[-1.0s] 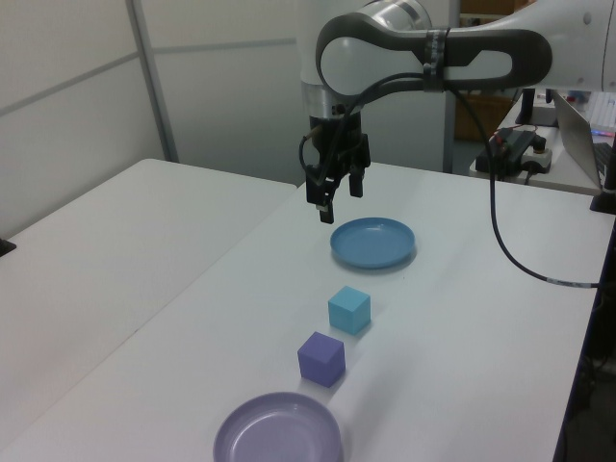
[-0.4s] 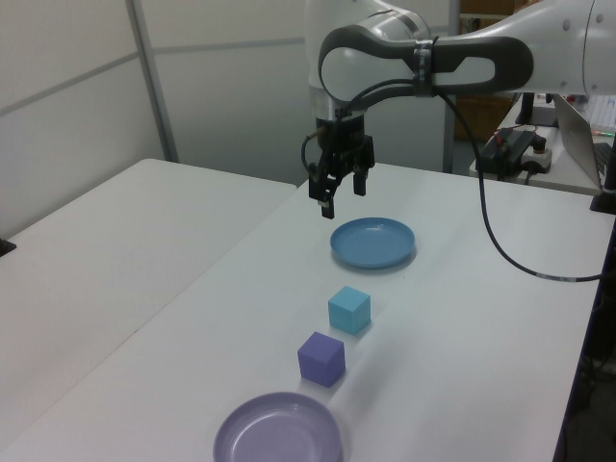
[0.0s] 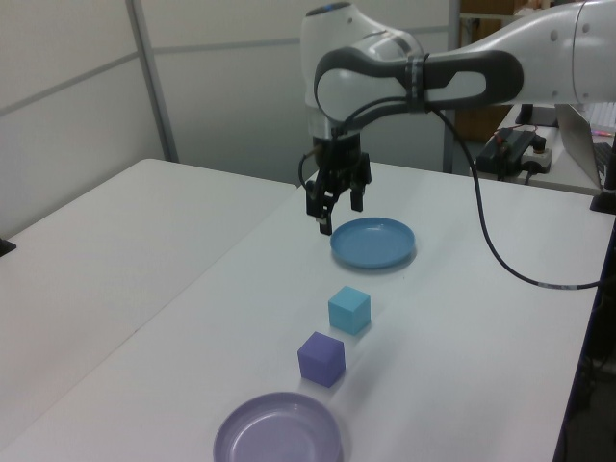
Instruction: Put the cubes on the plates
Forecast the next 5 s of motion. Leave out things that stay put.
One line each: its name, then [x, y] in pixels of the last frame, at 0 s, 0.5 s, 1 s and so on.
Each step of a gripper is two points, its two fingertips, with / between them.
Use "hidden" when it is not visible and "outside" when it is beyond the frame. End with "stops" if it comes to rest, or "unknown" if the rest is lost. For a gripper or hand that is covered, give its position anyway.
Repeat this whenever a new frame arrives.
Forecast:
light blue cube: [349, 310] [349, 310] [349, 310] [351, 295] [353, 260] [354, 237] [351, 201] [362, 214] [370, 241] stops
gripper: [356, 211]/[328, 233] [362, 249]/[333, 272] [368, 285]/[342, 312] [366, 293]/[346, 315] [368, 252]/[349, 267] [367, 230]/[348, 241] [363, 195]/[346, 208] [368, 208]/[351, 222] [387, 228]/[364, 242] [383, 211]/[351, 227] [337, 309]/[311, 339]

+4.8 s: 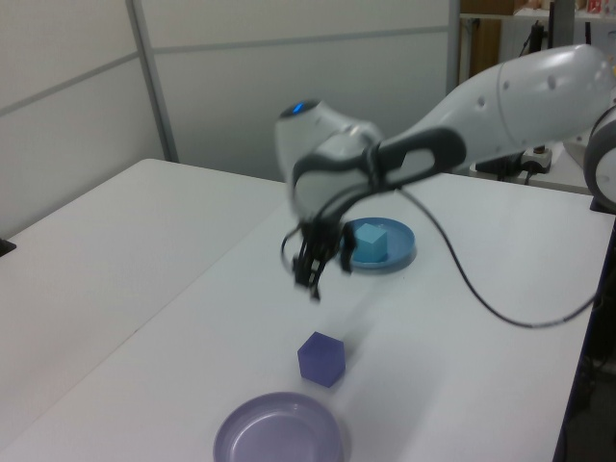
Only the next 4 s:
purple cube: [321, 359] [321, 359] [321, 359] [321, 359] [321, 356] [303, 416] [300, 423] stops
gripper: [347, 272]/[319, 296] [333, 324]/[308, 356] [341, 336]/[317, 369] [336, 347]/[320, 368] [337, 340]/[321, 364] [320, 399]/[305, 429] [311, 394]/[287, 438] [334, 289]/[303, 326] [388, 185]/[362, 212]

